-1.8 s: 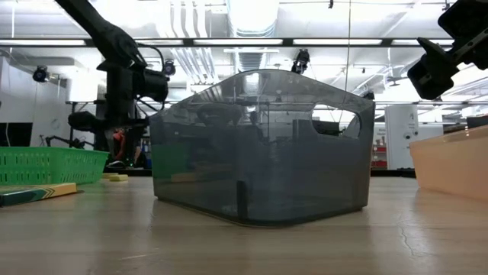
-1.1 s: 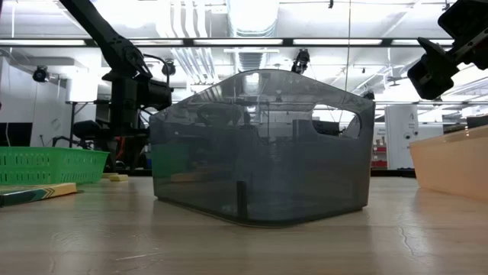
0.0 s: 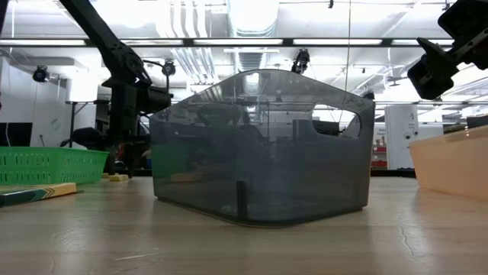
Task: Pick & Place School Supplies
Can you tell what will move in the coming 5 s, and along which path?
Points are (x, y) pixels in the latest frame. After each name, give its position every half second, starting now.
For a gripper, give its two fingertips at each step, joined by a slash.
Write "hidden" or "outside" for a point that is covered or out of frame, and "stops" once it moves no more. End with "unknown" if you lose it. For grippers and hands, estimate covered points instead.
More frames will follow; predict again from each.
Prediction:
yellow eraser: (118, 178) (118, 178) (117, 178) (116, 178) (117, 174) (120, 165) (117, 150) (105, 135) (93, 119) (81, 122) (75, 125)
robot's left gripper: (112, 175)/(128, 176) (111, 177)/(127, 177) (111, 177)/(126, 178) (113, 178)/(122, 178) (121, 175)/(129, 175) (120, 164)/(128, 165) (115, 150)/(123, 151) (106, 128)/(115, 129) (89, 115)/(98, 117) (79, 121)/(88, 122) (75, 125)/(85, 127)

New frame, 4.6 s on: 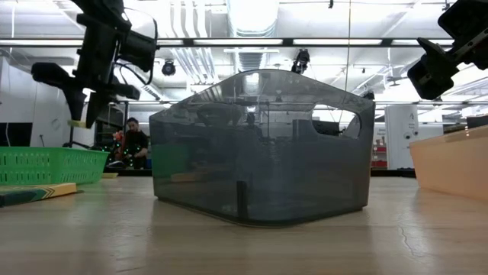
robot's left gripper: (78, 123)/(87, 124) (76, 124)/(86, 126) (66, 136)/(77, 137) (63, 153)/(73, 154) (60, 165)/(70, 165) (56, 171)/(69, 171) (55, 171)/(73, 171) (60, 162)/(77, 162) (62, 146)/(81, 147) (70, 139)/(88, 140) (82, 137)/(100, 136)

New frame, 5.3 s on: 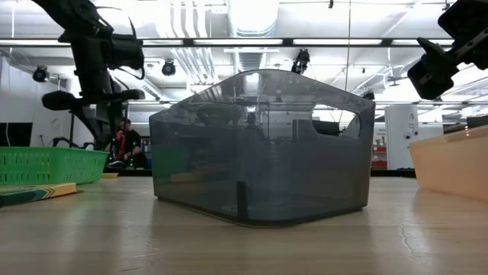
robot's left gripper: (98, 136)/(113, 135) (89, 144)/(106, 143) (106, 152)/(121, 149) (101, 154)/(114, 151) (100, 152)/(110, 148) (106, 168)/(115, 165) (100, 170)/(109, 166) (99, 173)/(108, 169) (101, 173)/(109, 170) stops

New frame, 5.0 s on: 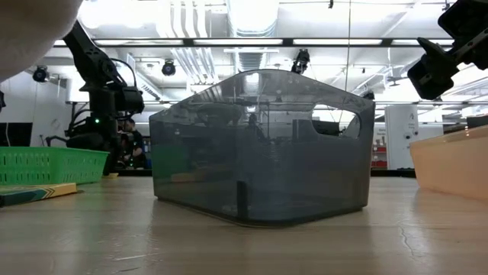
yellow eraser: (110, 176) (110, 176) (111, 176) (111, 176) (111, 176) (111, 176) (111, 176) (113, 175) (115, 174) (117, 173) (121, 171)
robot's left gripper: (105, 172)/(109, 170) (106, 171)/(110, 170) (109, 171)/(114, 169) (111, 170)/(116, 168) (113, 169)/(117, 167) (112, 169)/(118, 166) (103, 172)/(110, 168) (99, 175)/(107, 171) (106, 174)/(111, 171) (109, 173)/(112, 172) (114, 171)/(117, 169)

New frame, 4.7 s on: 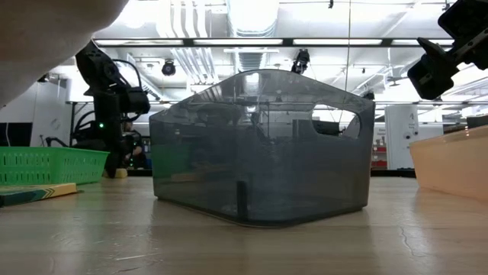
yellow eraser: (117, 173) (123, 169) (133, 161) (131, 149) (122, 133) (113, 116) (90, 108) (67, 123) (65, 132) (63, 141) hidden
robot's left gripper: (111, 173)/(113, 172) (117, 169)/(120, 167) (128, 161)/(132, 160) (129, 152)/(133, 151) (119, 134)/(124, 134) (111, 115)/(115, 115) (91, 108)/(96, 109) (68, 127)/(74, 128) (59, 148)/(65, 149) (68, 142)/(73, 143) (62, 146)/(66, 147)

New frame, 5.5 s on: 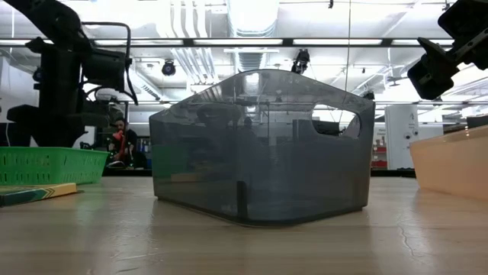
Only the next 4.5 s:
robot's left gripper: (56, 162)/(60, 163) (56, 166)/(60, 166) (56, 167)/(59, 168) (57, 167)/(61, 168) (58, 167)/(65, 168) (59, 167)/(66, 167) (58, 166)/(67, 166) (60, 152)/(69, 153) (70, 135)/(79, 135) (85, 124)/(94, 123)

